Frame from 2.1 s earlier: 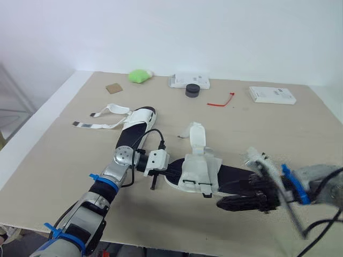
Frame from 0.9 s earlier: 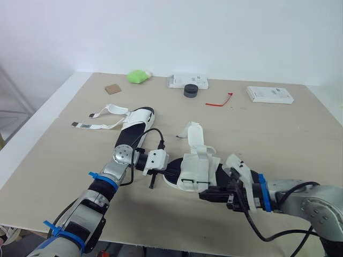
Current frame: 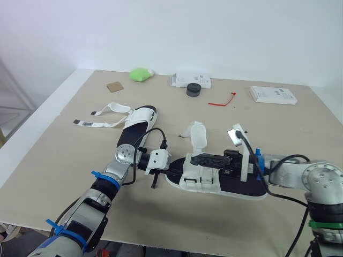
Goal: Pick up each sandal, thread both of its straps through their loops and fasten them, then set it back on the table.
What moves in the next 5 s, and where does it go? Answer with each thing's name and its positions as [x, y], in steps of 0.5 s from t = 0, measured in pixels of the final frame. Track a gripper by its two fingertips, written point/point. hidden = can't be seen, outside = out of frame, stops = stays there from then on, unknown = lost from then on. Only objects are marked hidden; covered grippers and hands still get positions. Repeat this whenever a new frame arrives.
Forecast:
right gripper: [190, 159]/[191, 161] [198, 153]/[197, 155] [205, 143]/[205, 149] [216, 123]/[221, 133] [211, 114]/[219, 124] [199, 118]/[208, 126] [191, 122]/[200, 129] [188, 126]/[194, 130] [188, 154]/[191, 153] [190, 173]/[193, 160] [195, 171]/[194, 151]

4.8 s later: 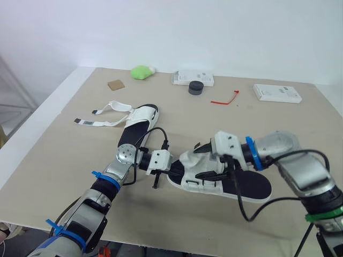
right gripper: [195, 176]/[193, 152] [194, 163]/[194, 149] [192, 149]/[195, 147] [192, 147]/[194, 145] [194, 150]/[195, 147] [202, 177]/[202, 166] [211, 203]/[209, 185] [215, 222]/[212, 201] [200, 212]/[200, 201] [186, 203]/[189, 201] [188, 175]/[190, 176]

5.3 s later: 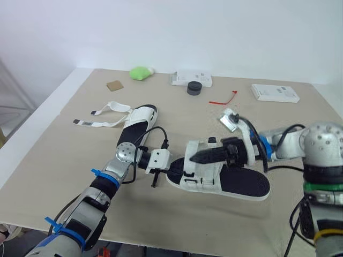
right gripper: [189, 159]/[191, 160] [190, 161]/[192, 162] [192, 163]/[194, 164] [193, 171]/[195, 172] [192, 169]/[194, 170] [192, 167]/[194, 168] [191, 165]/[193, 167] [193, 168]/[195, 168] stops

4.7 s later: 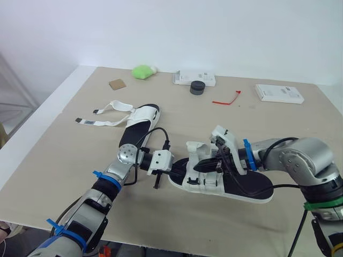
right gripper: [193, 169]/[195, 168] [193, 171]/[195, 170] [193, 176]/[195, 173] [195, 182]/[198, 177] [202, 182]/[203, 171] [206, 194]/[208, 177] [205, 205]/[209, 190] [203, 202]/[206, 192] [200, 199]/[204, 195] [200, 193]/[203, 192] [194, 201]/[201, 193]

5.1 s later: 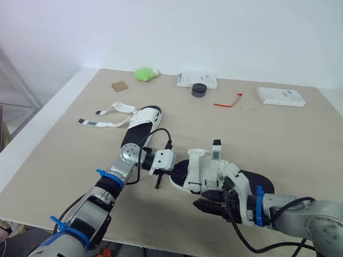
right gripper: [193, 203]/[201, 194] [196, 202]/[204, 193] [188, 200]/[196, 191] [192, 196]/[200, 188] [188, 191]/[193, 188] [189, 195]/[191, 194] [181, 169]/[183, 170] [184, 155]/[187, 157] [188, 142]/[197, 150] [205, 135]/[215, 142] [233, 174]/[241, 159]

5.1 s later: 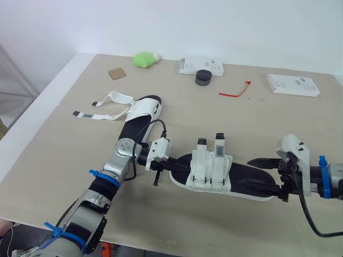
white and black strapped sandal: [221, 172] [221, 171] [219, 171] [240, 159] [261, 146] [278, 137] stops
white and black strapped sandal: [136, 119] [136, 119] [136, 119] [136, 119] [136, 119] [136, 119] [136, 119] [136, 119] [137, 118] [138, 115] [139, 112]
left gripper: [190, 167]/[190, 170] [175, 159]/[175, 162] [152, 154]/[151, 156] [148, 153]/[148, 155] [145, 152]/[145, 154] [142, 148]/[142, 150] [140, 133]/[142, 135] [138, 117]/[141, 120] [140, 106]/[144, 109] [146, 102]/[151, 105] [149, 99]/[153, 102]
right gripper: [238, 182]/[247, 163] [226, 197]/[241, 172] [206, 186]/[224, 172] [222, 167]/[238, 156] [238, 148]/[252, 140] [247, 133]/[259, 128] [229, 139]/[242, 129] [212, 144]/[225, 130] [200, 147]/[214, 130] [198, 146]/[212, 129] [198, 144]/[212, 127]

